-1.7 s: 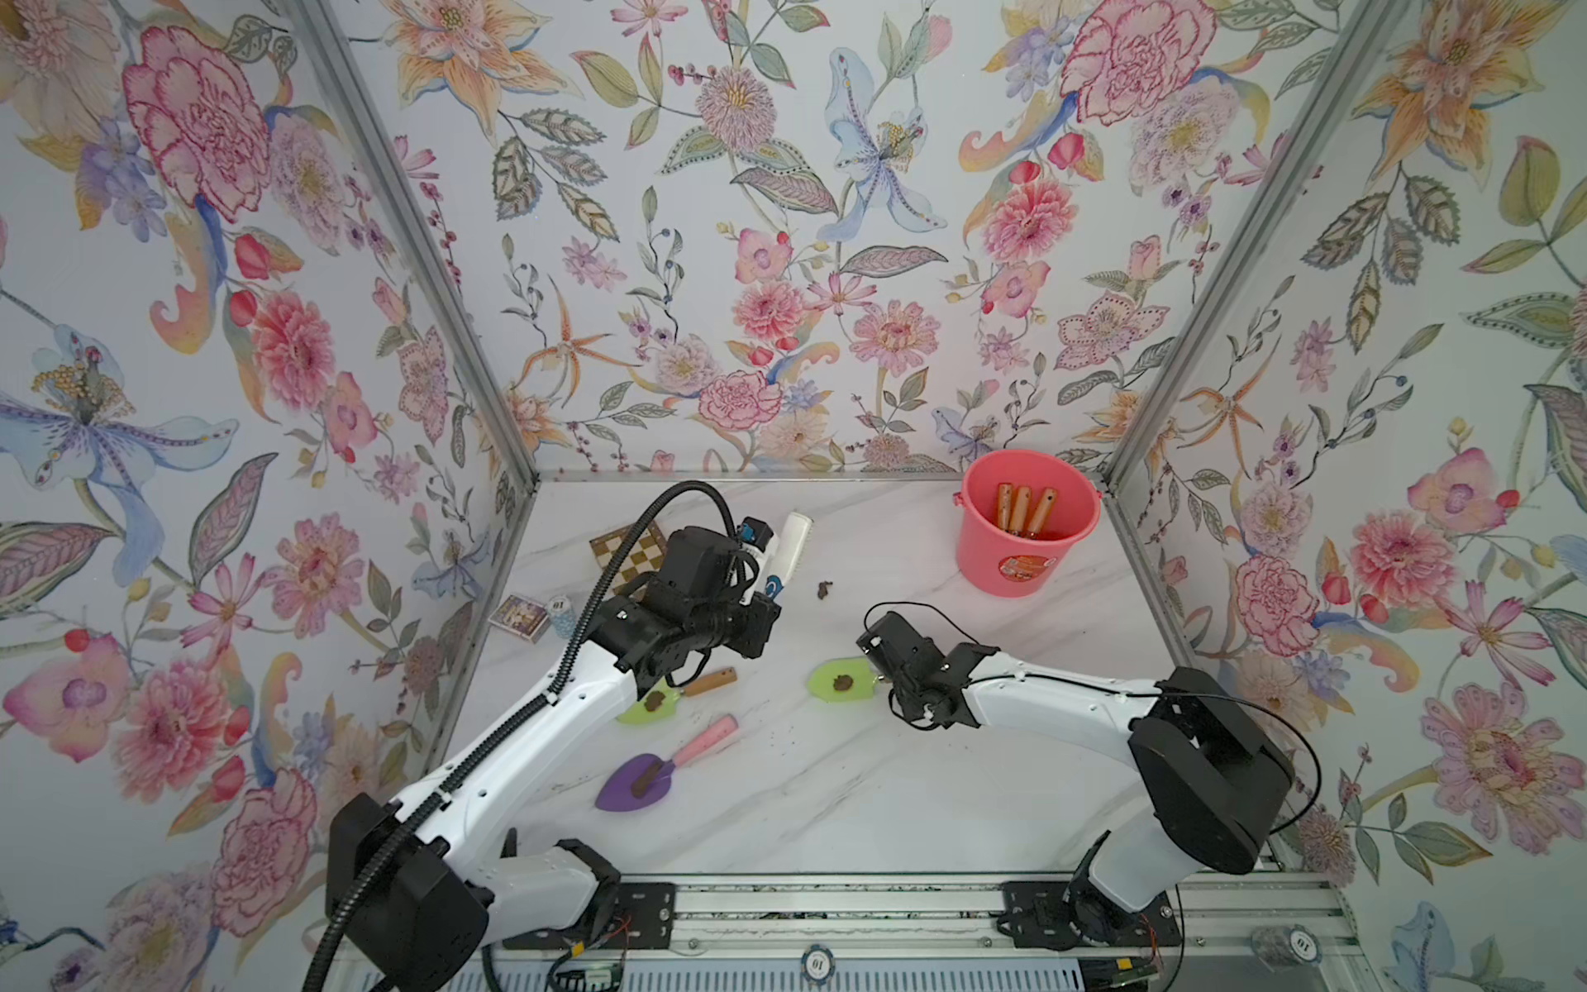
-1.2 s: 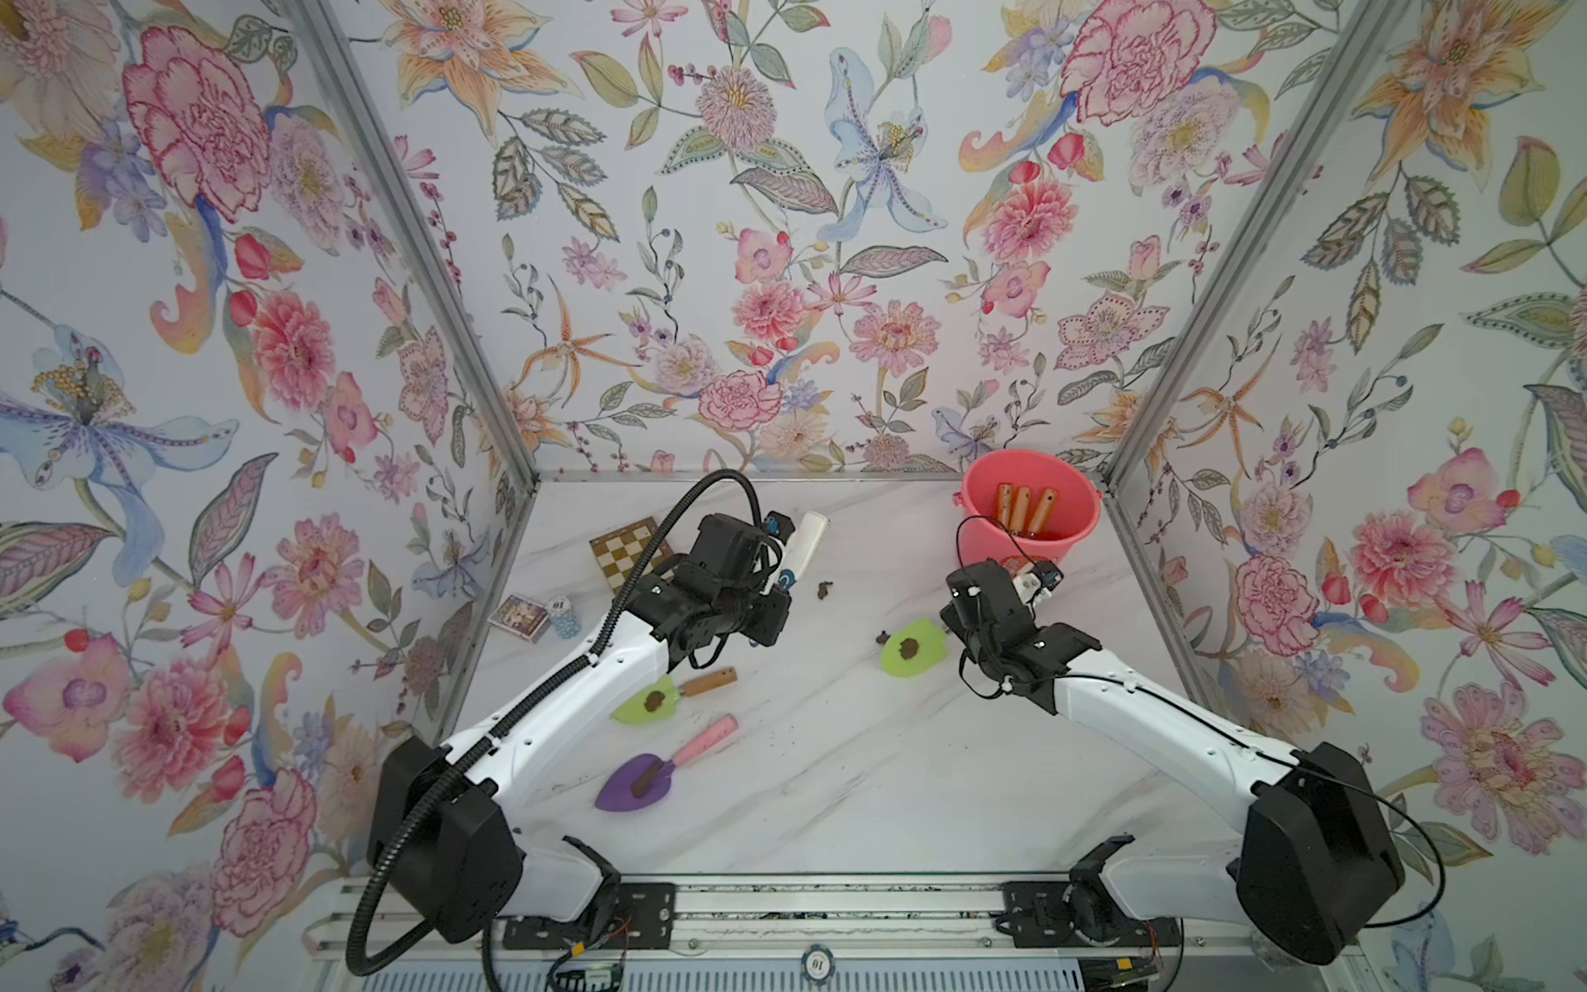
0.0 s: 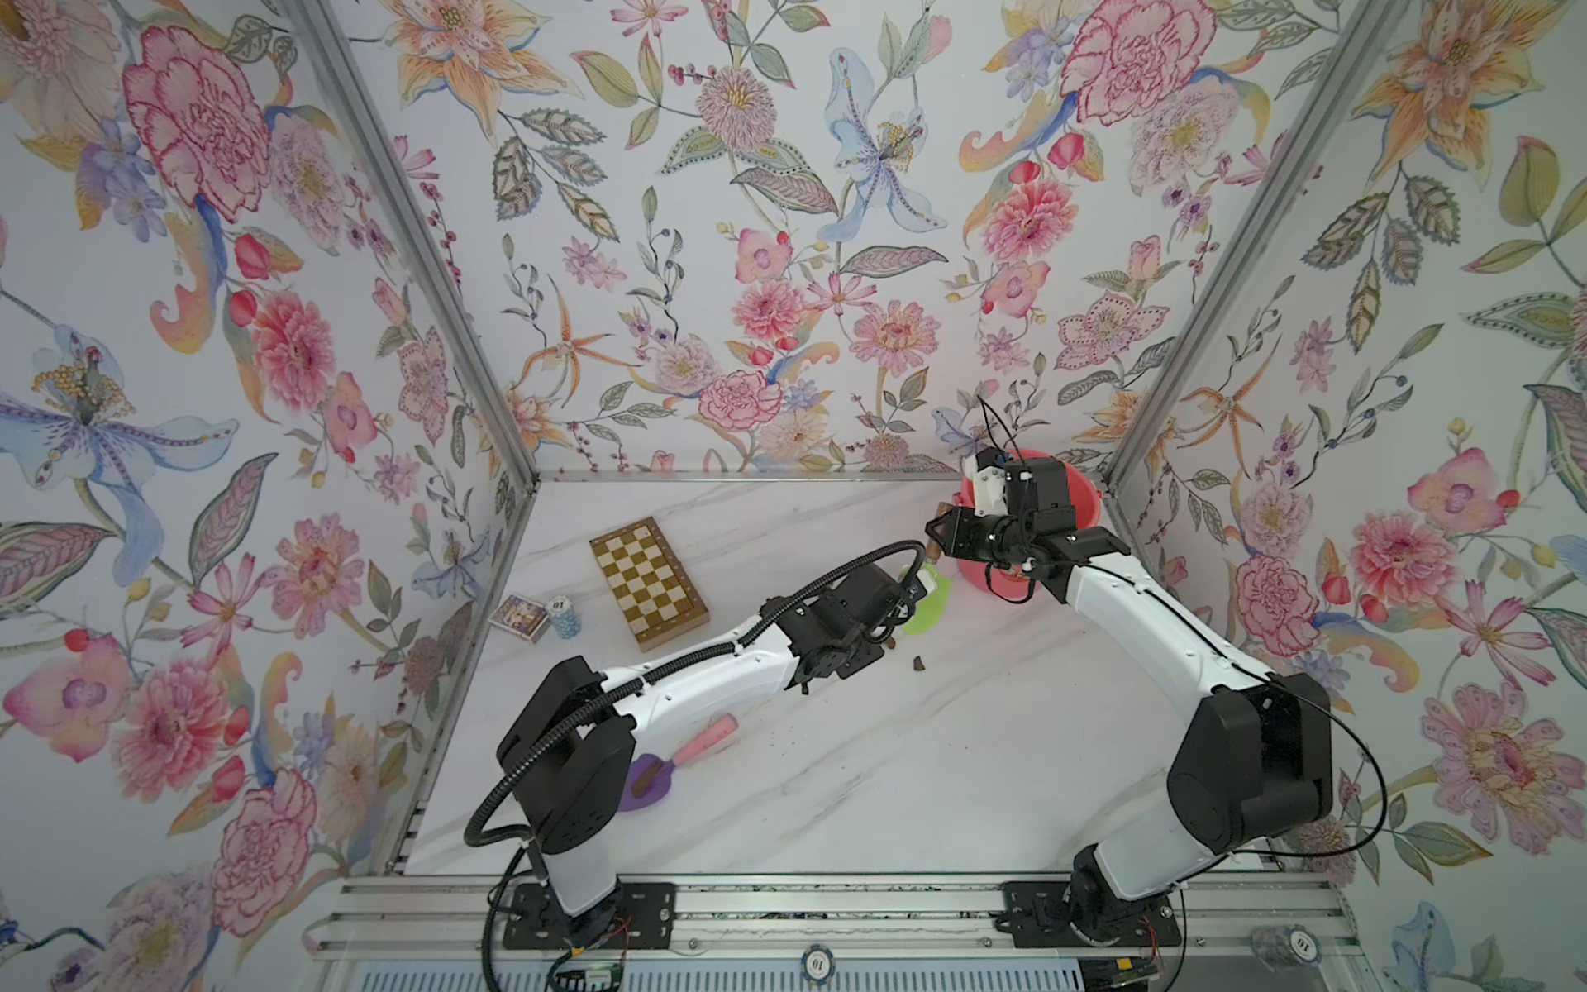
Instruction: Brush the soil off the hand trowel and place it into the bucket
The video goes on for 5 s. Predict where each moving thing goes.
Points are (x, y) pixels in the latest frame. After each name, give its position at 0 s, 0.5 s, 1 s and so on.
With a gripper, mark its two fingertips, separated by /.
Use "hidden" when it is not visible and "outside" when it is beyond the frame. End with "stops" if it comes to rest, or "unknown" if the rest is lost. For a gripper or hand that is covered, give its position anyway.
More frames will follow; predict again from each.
green trowel with wooden handle: (927, 578) (925, 559) (924, 554) (923, 553) (923, 540) (924, 535) (920, 546) (916, 547) (908, 526) (913, 501) (927, 484)
white brush with blue handle: (903, 598) (894, 625) (899, 613) (908, 593) (873, 620) (843, 618) (843, 613) (844, 576) (852, 566) (850, 555) (841, 533)
robot's left gripper: (850, 617)/(857, 628) (850, 632)/(856, 644) (844, 644)/(851, 655) (859, 612)/(866, 623) (851, 667)/(857, 678) (803, 608)/(814, 614) (837, 644)/(844, 646) (834, 603)/(841, 604) (851, 601)/(855, 600) (865, 640)/(870, 640) (842, 571)/(847, 571)
robot's right gripper: (928, 528)/(938, 530) (920, 521)/(931, 522) (917, 517)/(928, 518) (911, 515)/(922, 516) (927, 484)/(938, 485) (919, 495)/(929, 492) (911, 507)/(918, 498) (909, 511)/(915, 501) (913, 484)/(913, 472) (920, 446)/(919, 434) (932, 445)/(930, 433)

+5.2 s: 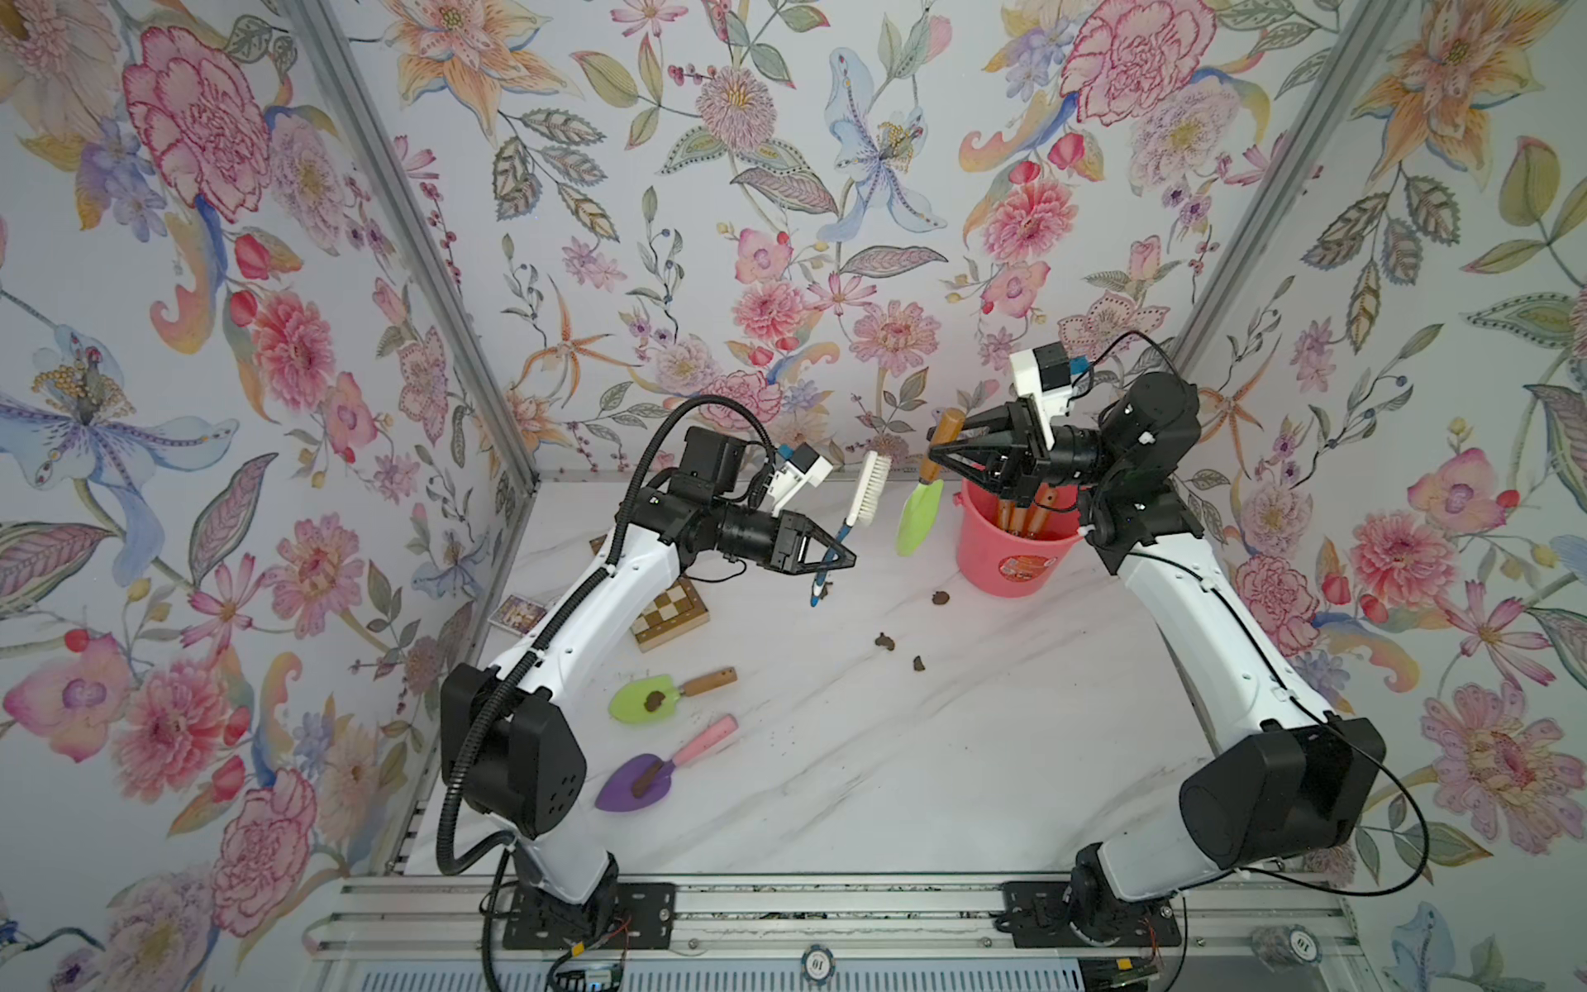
green trowel with wooden handle: (927, 486) (915, 494) (996, 423) (1035, 461) (1025, 500) (1019, 516) hidden hidden (1019, 518) stops
white brush with blue handle: (850, 526) (865, 568) (886, 580) (878, 533) (866, 515) (861, 508) (820, 470) (785, 460) (738, 494) (675, 544) (645, 559)
robot's left gripper: (851, 561)/(855, 561) (874, 613)/(879, 614) (882, 627)/(889, 628) (875, 556)/(884, 557) (865, 540)/(875, 541) (861, 540)/(871, 541) (828, 493)/(838, 493) (812, 484)/(822, 483) (737, 518)/(749, 516) (669, 582)/(683, 580) (651, 594)/(665, 593)
robot's right gripper: (932, 450)/(930, 438) (919, 453)/(917, 442) (1004, 372)/(1010, 365) (1051, 406)/(1063, 405) (1020, 454)/(1030, 453) (1009, 460)/(1029, 460) (906, 455)/(951, 466) (898, 501)/(936, 529) (846, 587)/(882, 624) (756, 669)/(783, 710) (720, 709)/(740, 742)

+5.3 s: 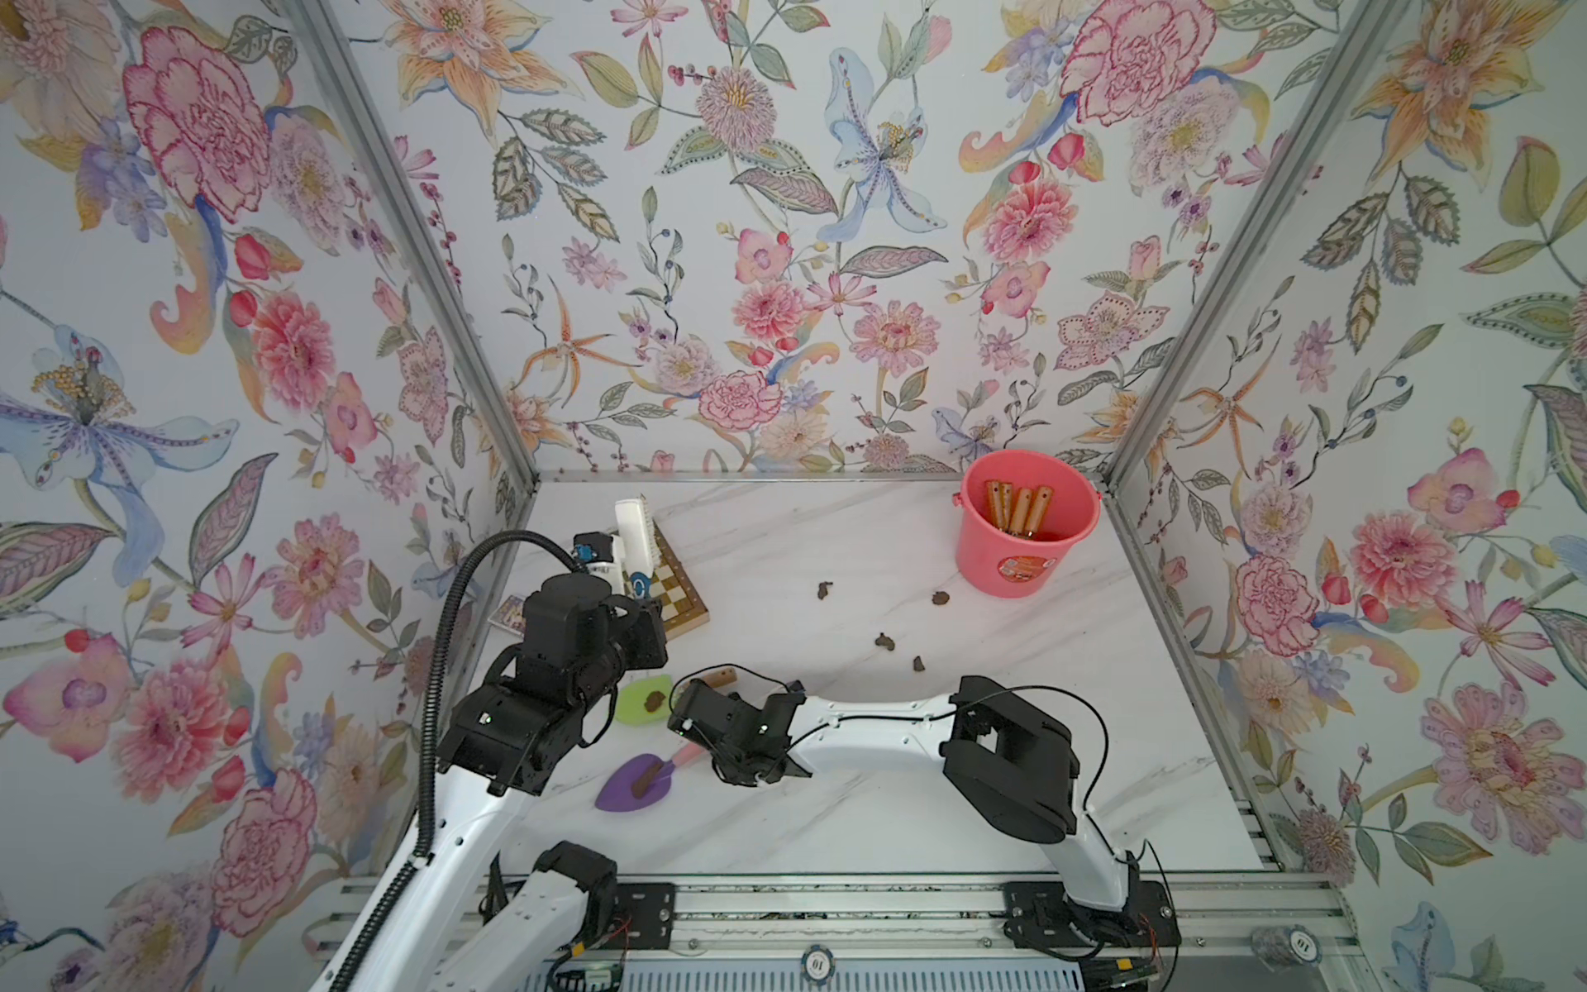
purple trowel with pink handle: (665, 764) (665, 764) (702, 742) (764, 707) (870, 647) (908, 595) (909, 564) (906, 542) (901, 551) (903, 552) (908, 539)
white brush with blue handle: (637, 568) (632, 576) (650, 584) (679, 591) (769, 622) (840, 630) (876, 604) (874, 617) (868, 617) (881, 619) (878, 630)
elongated brown soil clump: (645, 779) (645, 779) (684, 756) (748, 719) (858, 657) (895, 615) hidden hidden (880, 645) (846, 689) hidden
robot's left gripper: (644, 604)/(659, 603) (638, 611)/(652, 609) (640, 615)/(655, 614) (675, 622)/(689, 623) (753, 657)/(765, 664) (812, 655)/(821, 665) (847, 622)/(856, 632) (841, 653)/(849, 662) (843, 622)/(853, 632) (848, 636)/(856, 646) (857, 617)/(866, 627)
robot's right gripper: (708, 716)/(725, 745) (712, 726)/(723, 744) (728, 727)/(736, 740) (807, 678)/(816, 691) (898, 589)/(911, 596) (915, 511)/(929, 514) (901, 500)/(915, 499) (900, 478)/(914, 476) (893, 485)/(907, 483) (892, 491)/(906, 489) (906, 478)/(919, 477)

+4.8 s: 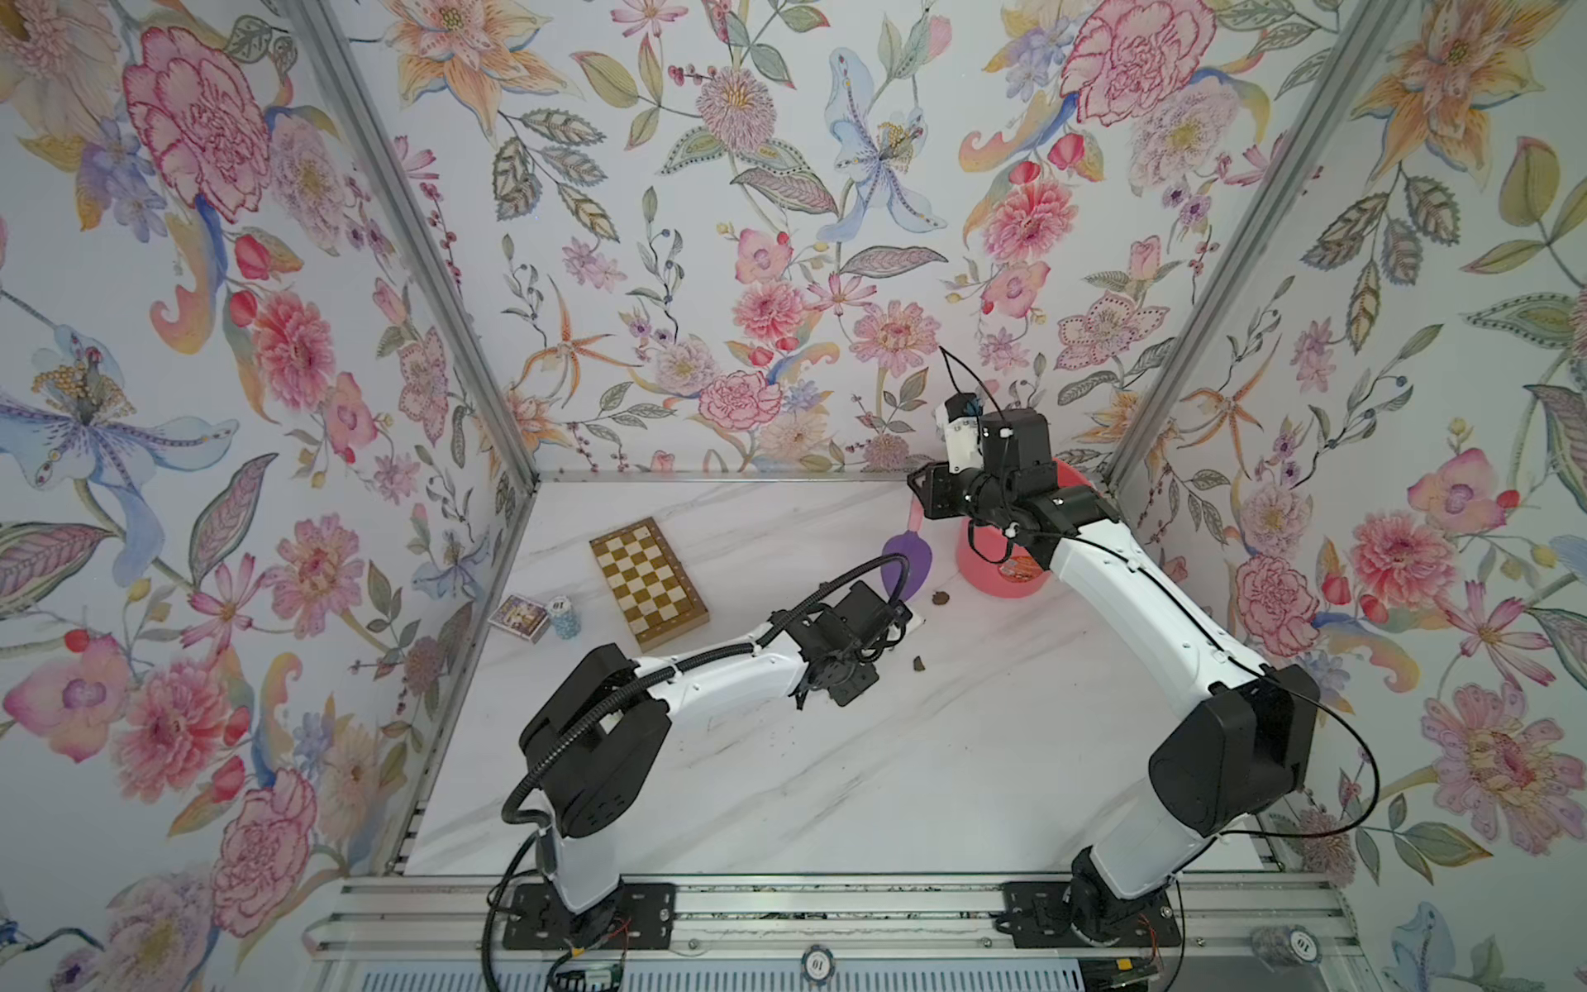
purple trowel with pink handle: (910, 543) (905, 532) (910, 521) (928, 523) (940, 518) (940, 516) (945, 507) (959, 490) (940, 488) (953, 453) (1032, 414)
white brush with blue handle: (878, 640) (879, 615) (877, 613) (860, 621) (859, 554) (874, 546) (885, 562) (869, 542) (875, 536) (892, 579) (885, 563)
robot's left gripper: (845, 657)/(853, 667) (854, 586)/(862, 596) (849, 653)/(856, 664) (842, 636)/(851, 642) (864, 596)/(870, 595) (877, 579)/(880, 575) (903, 640)/(908, 638) (870, 595)/(876, 594) (880, 563)/(885, 562) (888, 622)/(895, 622) (881, 594)/(889, 594)
robot's right gripper: (909, 479)/(923, 477) (901, 470)/(914, 468) (931, 451)/(943, 450) (928, 466)/(939, 461) (956, 463)/(963, 452) (957, 476)/(959, 462) (957, 458)/(956, 442) (977, 438)/(977, 421) (950, 445)/(949, 429) (959, 409)/(959, 393) (1055, 356)/(1070, 351)

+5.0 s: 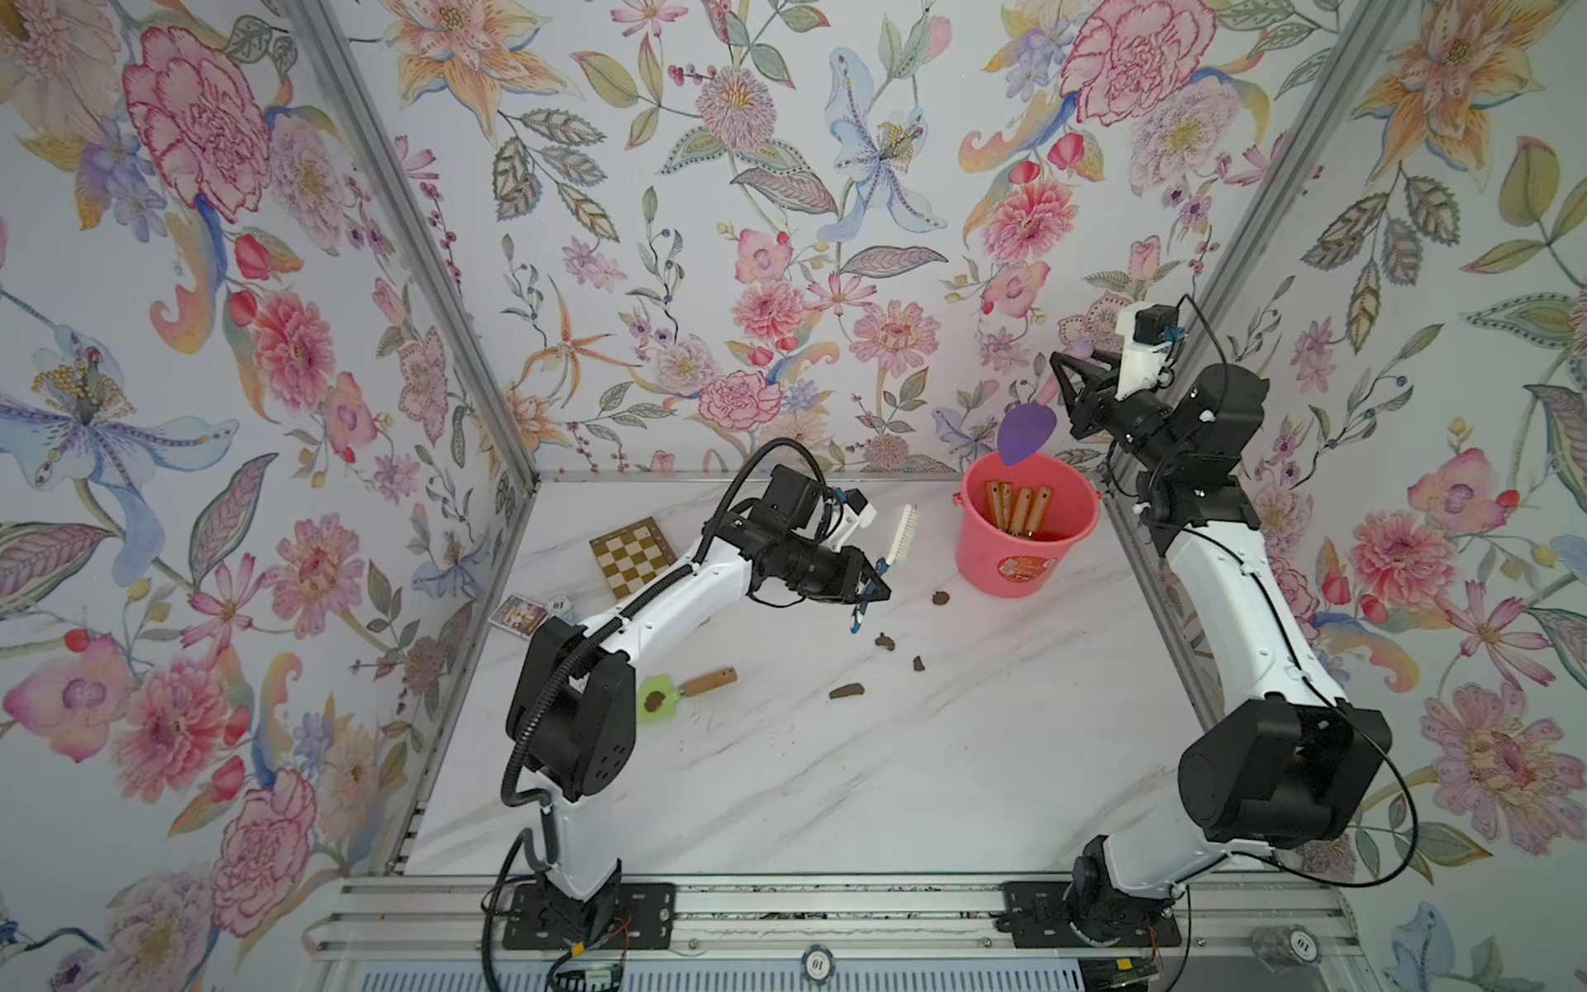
purple trowel with pink handle: (1032, 414) (1041, 496) (1014, 508) (1014, 508) hidden (1014, 508) stops
white brush with blue handle: (885, 563) (873, 533) (875, 518) (856, 513) (786, 459) (756, 479) (694, 536) (645, 576) (619, 586) stops
robot's left gripper: (881, 594)/(889, 594) (872, 565)/(882, 565) (873, 548)/(883, 548) (852, 541)/(863, 541) (791, 490)/(802, 489) (761, 511)/(773, 510) (678, 588)/(692, 587) (644, 611)/(659, 611) (620, 624)/(635, 623) stops
robot's right gripper: (1055, 356)/(1070, 351) (1046, 440)/(1060, 439) (1023, 471)/(1043, 470) (957, 437)/(1011, 435) (865, 484)/(906, 499) (872, 491)/(910, 527) (779, 607)/(816, 643) (717, 644)/(745, 675) (717, 649)/(740, 678) (717, 657)/(735, 682) (715, 666)/(726, 683)

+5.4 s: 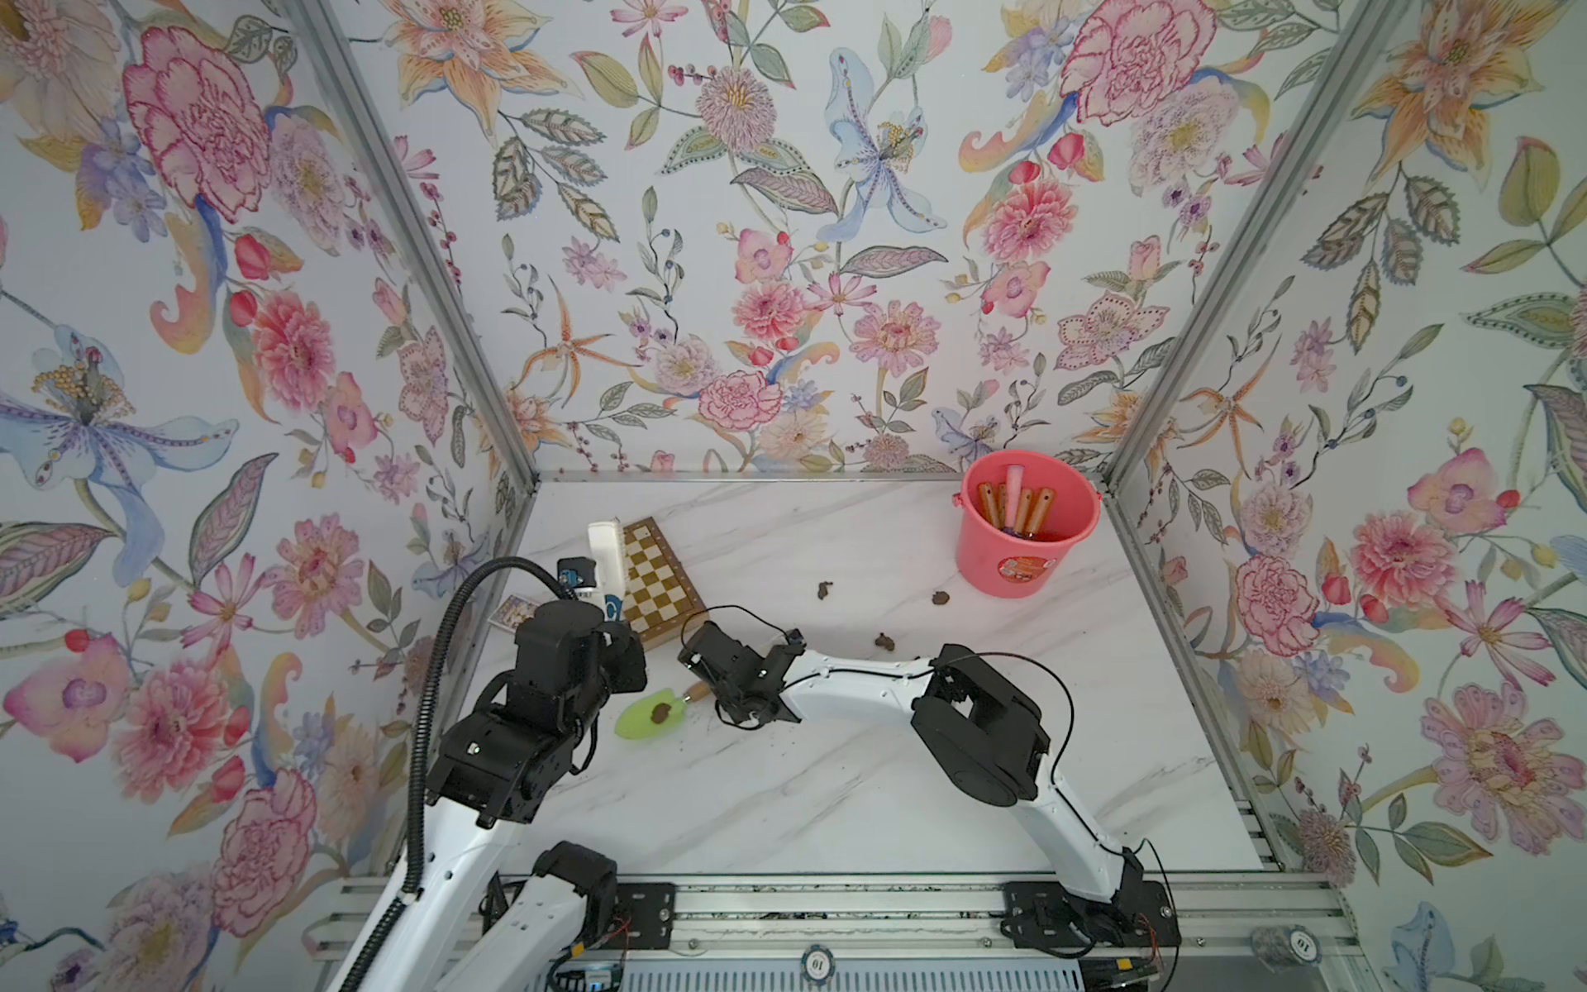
green trowel with wooden handle: (674, 704) (767, 658) (859, 610) (899, 577) (897, 568) (900, 553) (900, 543) (890, 539) (894, 523) (902, 521) (907, 527)
white brush with blue handle: (610, 590) (688, 603) (767, 617) (833, 618) (867, 618) (876, 624) (879, 605) (883, 589) (861, 604) (830, 594) (839, 591)
small brown soil clump: (660, 712) (756, 668) (852, 623) (893, 597) hidden hidden hidden (889, 656) stops
robot's left gripper: (612, 626)/(628, 625) (653, 613)/(667, 614) (747, 648)/(758, 656) (800, 644)/(808, 655) (824, 618)/(832, 629) (832, 636)/(838, 647) (839, 608)/(847, 619) (837, 591)/(845, 601) (842, 643)/(849, 654) (795, 608)/(804, 613) (832, 628)/(837, 628)
robot's right gripper: (720, 667)/(727, 678) (796, 629)/(805, 638) (882, 548)/(892, 552) (906, 504)/(914, 506) (895, 509)/(903, 510) (899, 491)/(909, 491) (893, 480)/(903, 479) (879, 487)/(889, 485) (888, 458)/(898, 456) (893, 474)/(901, 470) (905, 477)/(907, 468)

